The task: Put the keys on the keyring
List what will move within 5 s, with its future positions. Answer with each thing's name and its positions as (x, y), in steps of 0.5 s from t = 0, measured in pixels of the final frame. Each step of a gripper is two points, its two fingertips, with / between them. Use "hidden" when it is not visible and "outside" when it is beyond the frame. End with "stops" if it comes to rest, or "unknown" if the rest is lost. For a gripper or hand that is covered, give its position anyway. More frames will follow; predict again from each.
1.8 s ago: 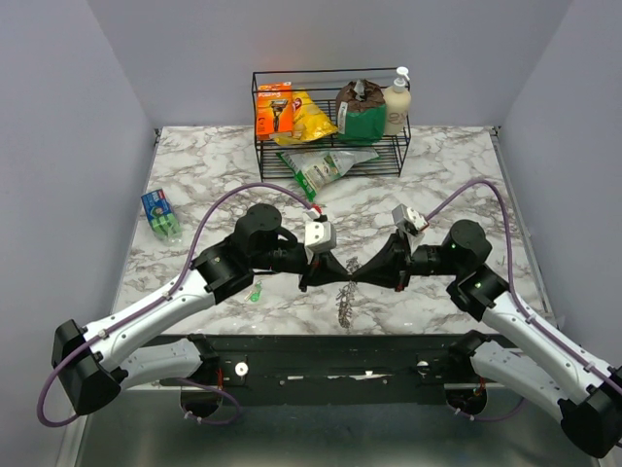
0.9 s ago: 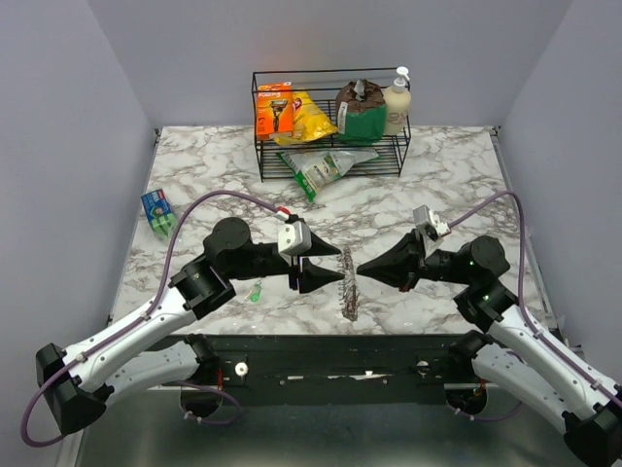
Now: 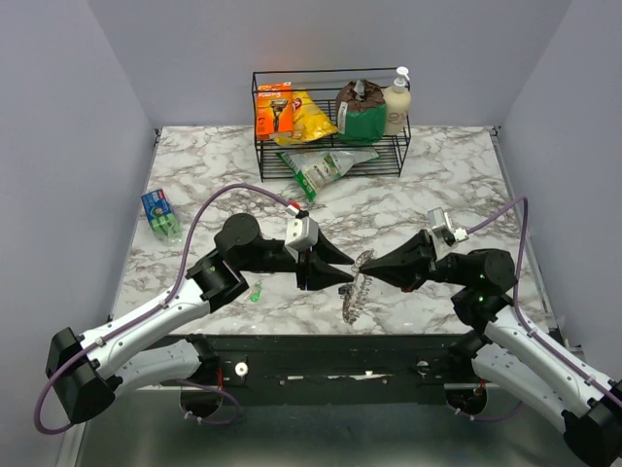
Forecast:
metal keyring disc with small rings: (358, 286) (357, 288) (354, 285) (352, 281) (348, 283) (342, 290) (342, 288) (341, 286) (344, 281) (349, 280) (353, 283)
robot's left gripper: (355, 263)/(355, 277) (355, 264)/(355, 273) (356, 268)/(356, 268) (354, 267)/(354, 267) (347, 262)/(347, 262) (341, 271)/(341, 271) (342, 273)/(342, 273) (343, 272)/(343, 272) (346, 252)/(348, 268) (343, 241)/(346, 262) (352, 248)/(353, 265)
robot's right gripper: (361, 266)/(361, 266) (360, 267)/(360, 267) (360, 268)/(360, 268) (358, 269)/(358, 266) (356, 275)/(356, 247) (349, 273)/(349, 251) (347, 273)/(346, 259) (345, 268)/(345, 268) (347, 264)/(347, 264) (354, 262)/(354, 262) (362, 262)/(362, 262)

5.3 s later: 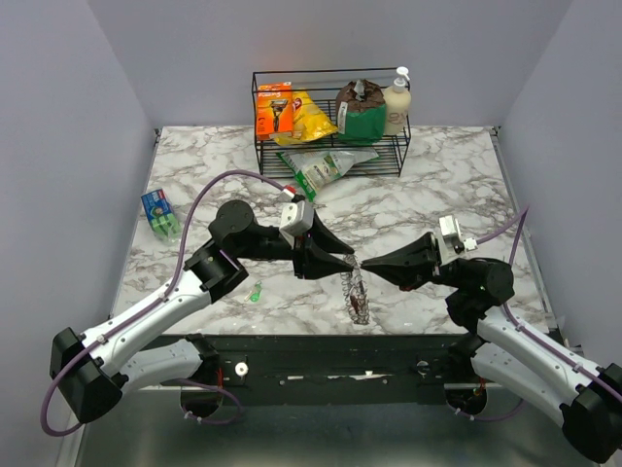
metal keyring disc with small rings: (355, 287) (354, 283) (354, 279) (350, 279) (341, 267) (330, 265) (322, 258) (314, 242) (284, 216) (260, 196) (259, 204)
robot's left gripper: (354, 252)/(354, 266) (356, 256)/(356, 266) (357, 260)/(357, 260) (354, 258)/(354, 258) (341, 250)/(341, 250) (332, 247)/(332, 247) (323, 240)/(323, 240) (310, 222)/(310, 222) (277, 190)/(277, 190) (255, 171)/(255, 171) (249, 171)/(249, 171)
robot's right gripper: (362, 262)/(362, 262) (362, 261)/(362, 261) (362, 260)/(362, 260) (359, 261)/(358, 257) (360, 277)/(359, 241) (355, 273)/(354, 237) (350, 272)/(350, 236) (347, 269)/(352, 238) (331, 274)/(336, 251) (277, 270)/(279, 252) (252, 282)/(255, 268)

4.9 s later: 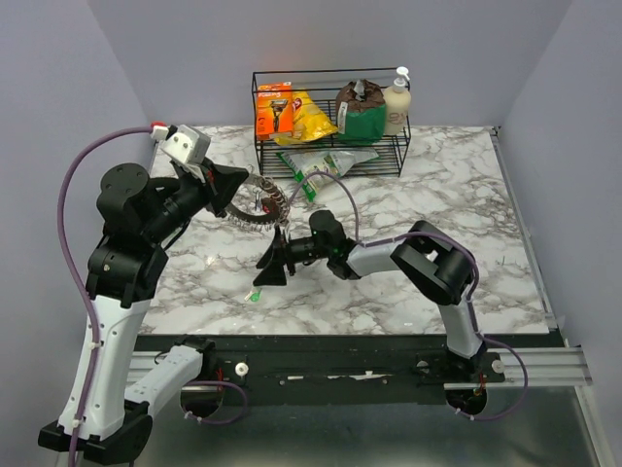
metal keyring disc with small rings: (256, 202) (271, 212) (267, 208) (264, 212) (273, 211) (275, 211) (274, 215) (273, 217) (272, 226) (277, 250) (282, 248)
key with green tag: (256, 293) (256, 293) (256, 293) (255, 293) (255, 293) (253, 290) (259, 293) (295, 273) (306, 259) (323, 255) (319, 256)
robot's left gripper: (247, 170)/(247, 170) (256, 179)/(256, 179) (260, 182)/(260, 182) (260, 183)/(260, 183) (261, 184)/(261, 184) (260, 185)/(260, 185) (259, 187)/(259, 187) (261, 194)/(261, 194) (266, 204)/(266, 204) (275, 223)/(275, 223) (279, 229)/(279, 229)
robot's right gripper: (254, 282)/(257, 267) (250, 280)/(257, 268) (253, 282)/(258, 274) (253, 284)/(257, 277) (256, 284)/(258, 280) (258, 283)/(258, 283) (266, 288)/(266, 288) (290, 270)/(290, 270) (306, 249)/(306, 249) (322, 246)/(322, 246) (318, 247)/(318, 247)

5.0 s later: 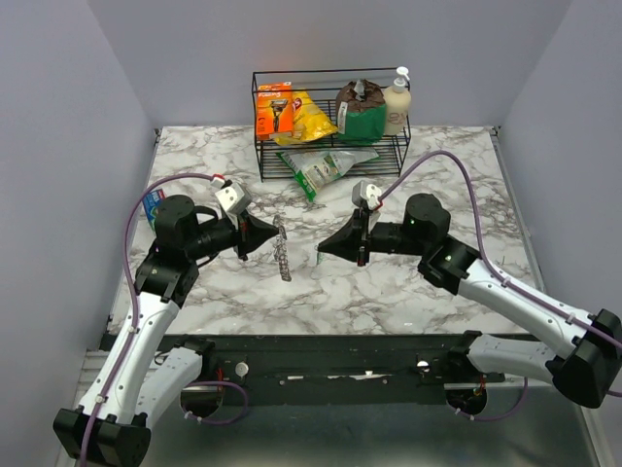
metal keyring disc with small rings: (282, 248) (289, 247) (288, 256) (290, 255) (290, 256) (290, 257) (291, 259) (288, 258) (292, 256) (293, 261) (295, 267)
key with green tag: (319, 256) (309, 251) (297, 246) (294, 248) (294, 249) (294, 247) (296, 246) (295, 246) (295, 247) (300, 249) (304, 252)
robot's left gripper: (279, 229)/(279, 229) (282, 232)/(282, 232) (285, 236)/(285, 236) (288, 239)/(288, 239) (288, 239)/(288, 239) (288, 240)/(288, 240) (288, 240)/(288, 240) (287, 238)/(287, 238) (286, 236)/(286, 236) (287, 238)/(287, 238) (294, 252)/(294, 252)
robot's right gripper: (318, 247)/(318, 247) (307, 241)/(307, 241) (295, 238)/(295, 238) (287, 238)/(287, 238) (288, 237)/(288, 237) (292, 232)/(292, 232) (294, 234)/(294, 234) (294, 235)/(294, 235) (300, 243)/(304, 231) (307, 256)/(316, 224) (309, 265)/(310, 231)

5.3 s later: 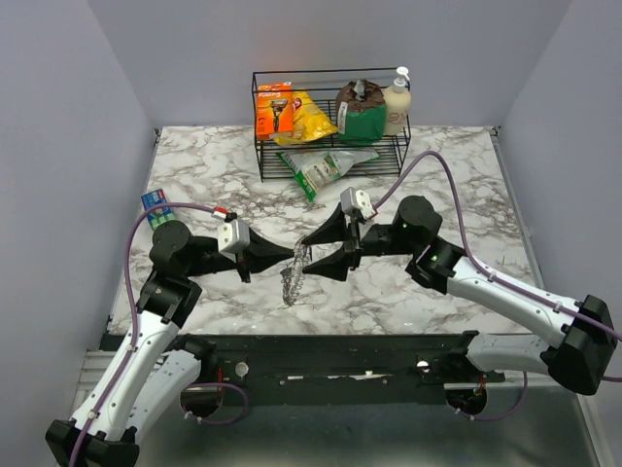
metal keyring disc with small rings: (295, 270) (296, 275) (296, 274) (302, 276) (305, 277) (311, 282) (315, 284) (316, 282) (313, 280) (311, 268) (309, 262)
key with green tag: (307, 253) (309, 263) (308, 260) (309, 264) (312, 267) (316, 272) (318, 273) (318, 271) (318, 270) (315, 256) (315, 253)
robot's left gripper: (295, 253)/(295, 253) (295, 252)/(295, 252) (295, 251)/(295, 251) (294, 244)/(296, 258) (294, 237)/(298, 261) (307, 245)/(308, 265) (309, 249)/(311, 265) (310, 259)/(311, 266) (313, 265)/(313, 265) (309, 254)/(309, 254) (307, 244)/(307, 244)
robot's right gripper: (303, 270)/(301, 243) (297, 258)/(296, 251) (296, 254)/(296, 254) (300, 259)/(300, 259) (305, 256)/(305, 256) (311, 267)/(311, 267) (311, 267)/(311, 267) (311, 267)/(311, 267) (312, 265)/(312, 265) (314, 259)/(316, 236) (326, 246)/(333, 217)

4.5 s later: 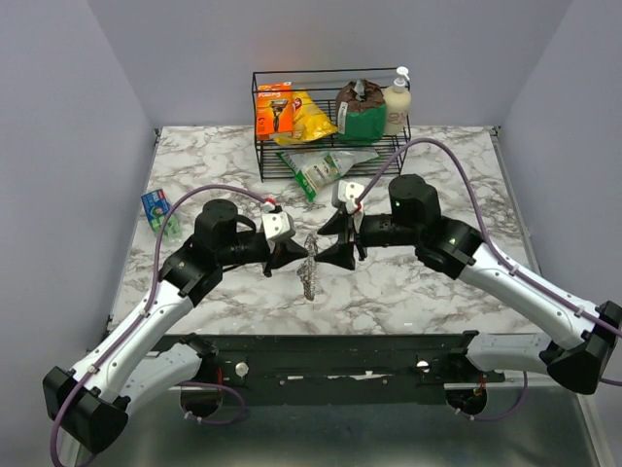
robot's left gripper: (309, 253)/(309, 253) (307, 243)/(307, 243) (311, 247)/(311, 247) (313, 250)/(313, 250) (314, 252)/(314, 252) (315, 253)/(315, 253) (315, 252)/(315, 252) (311, 238)/(314, 259) (310, 234)/(313, 255) (312, 240)/(314, 257) (316, 245)/(317, 253)
robot's right gripper: (314, 258)/(317, 233) (327, 247)/(333, 217) (334, 259)/(331, 230) (325, 256)/(322, 241) (325, 258)/(320, 236) (319, 254)/(316, 244) (315, 249)/(315, 249) stops

